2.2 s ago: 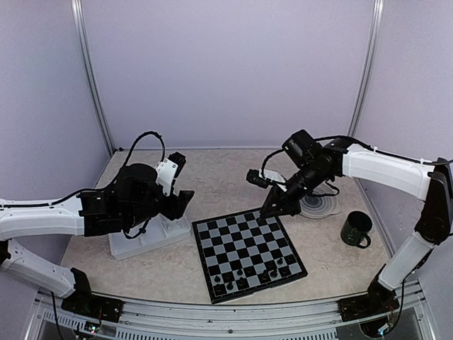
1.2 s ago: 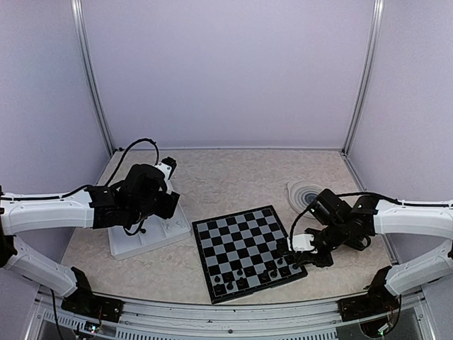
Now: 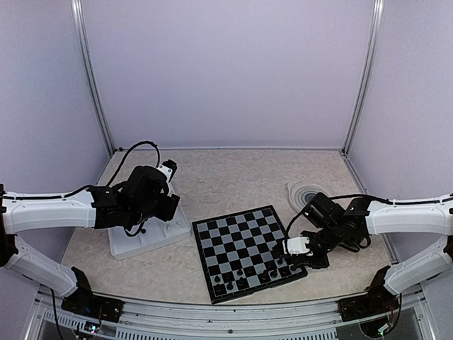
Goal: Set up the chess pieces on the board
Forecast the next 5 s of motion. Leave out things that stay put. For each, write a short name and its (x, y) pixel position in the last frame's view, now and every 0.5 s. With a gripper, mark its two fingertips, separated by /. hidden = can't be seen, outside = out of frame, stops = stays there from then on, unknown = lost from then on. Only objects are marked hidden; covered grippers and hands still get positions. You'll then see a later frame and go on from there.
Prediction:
black pawn: hidden hidden (151, 204) (151, 204) (151, 204) (150, 205) (148, 208) hidden hidden (186, 199) (200, 206)
robot's left gripper: (158, 191)/(177, 200) (158, 191)/(177, 199) (136, 194)/(149, 193) (136, 200)/(148, 196) (140, 203)/(150, 197) (145, 204)/(152, 199) (144, 209)/(152, 205) (146, 210)/(151, 208) (169, 195)/(174, 195) (184, 203)/(188, 206) (199, 212)/(203, 216)
robot's right gripper: (295, 267)/(294, 263) (297, 270)/(296, 262) (292, 242)/(292, 231) (287, 228)/(289, 217) (284, 233)/(285, 221) (283, 235)/(284, 223) (283, 235)/(284, 223) (283, 235)/(284, 224) (268, 205)/(270, 194) (238, 175)/(238, 168) (211, 202)/(209, 198)

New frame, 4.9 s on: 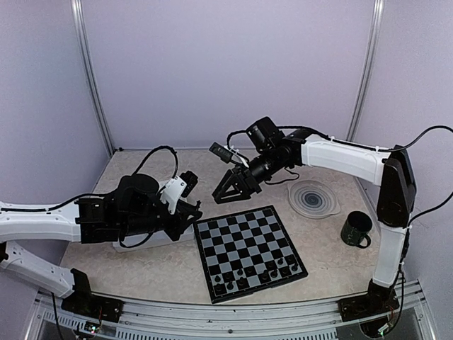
black pawn: (198, 205) (205, 210) (205, 210) (220, 213) (246, 254) (253, 277) stops
robot's left gripper: (196, 210)/(200, 214) (204, 213)/(208, 217) (204, 212)/(209, 217) (178, 185)/(200, 204) (145, 159)/(167, 169) (146, 161)/(167, 171) (146, 161)/(167, 171) (147, 161)/(168, 171) (145, 167)/(165, 175) (142, 207)/(159, 206) (149, 226)/(164, 221)
robot's right gripper: (217, 200)/(215, 196) (207, 206)/(205, 203) (205, 206)/(205, 205) (223, 206)/(223, 204) (248, 250)/(248, 248) (252, 277)/(250, 274) (251, 277)/(250, 275) (251, 280)/(249, 276) (253, 279)/(249, 270) (262, 218)/(262, 208) (262, 225)/(261, 215)

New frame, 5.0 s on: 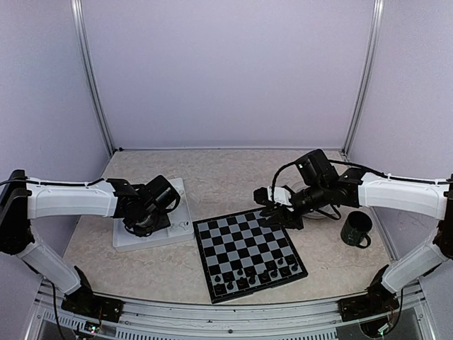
robot's left gripper: (148, 227)/(163, 221) (143, 227)/(154, 219) (145, 222)/(153, 216) (151, 221)/(160, 213) (152, 223)/(160, 216) (154, 221)/(160, 215) (152, 218)/(157, 213) (156, 221)/(160, 218) (158, 225)/(164, 221) (156, 221)/(161, 216) (157, 217)/(162, 213)
robot's right gripper: (262, 226)/(261, 216) (261, 230)/(260, 220) (258, 236)/(257, 226) stops

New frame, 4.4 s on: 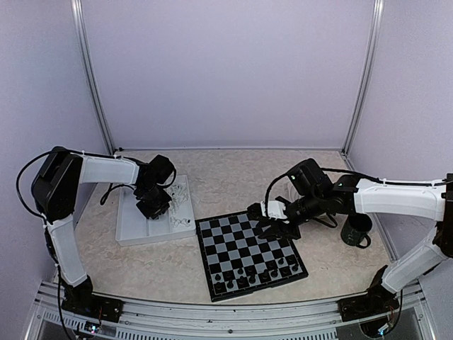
black pawn: hidden hidden hidden hidden hidden hidden (192, 218) (201, 224) (205, 226) stops
robot's left gripper: (156, 221)/(161, 217) (156, 219)/(161, 214) (159, 215)/(162, 212) (155, 215)/(158, 213) (149, 226)/(153, 226) (162, 205)/(165, 206) (192, 224)/(195, 226) (202, 229)/(205, 232) stops
robot's right gripper: (259, 238)/(258, 227) (259, 238)/(258, 228) (260, 239)/(258, 229) (260, 241)/(258, 231) (256, 234)/(254, 224) (233, 205)/(233, 197) (213, 214)/(212, 213) (209, 220)/(207, 220) (207, 226)/(206, 226) stops

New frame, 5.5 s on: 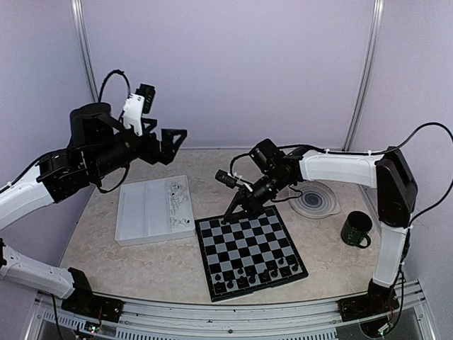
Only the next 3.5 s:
black pawn: (224, 222) (243, 234) (254, 255) (258, 264) (259, 267) stops
robot's left gripper: (159, 124)/(188, 135) (163, 151)/(191, 163) (154, 136)/(183, 145) (154, 137)/(184, 146) (154, 137)/(184, 146) (154, 137)/(184, 146) (154, 133)/(184, 142) (133, 158)/(163, 165)
robot's right gripper: (225, 220)/(225, 220) (258, 237)/(257, 234) (260, 257)/(259, 254) (259, 265)/(258, 262) (261, 269)/(260, 265) (261, 267)/(258, 259) (279, 189)/(283, 175) (313, 151)/(337, 137)

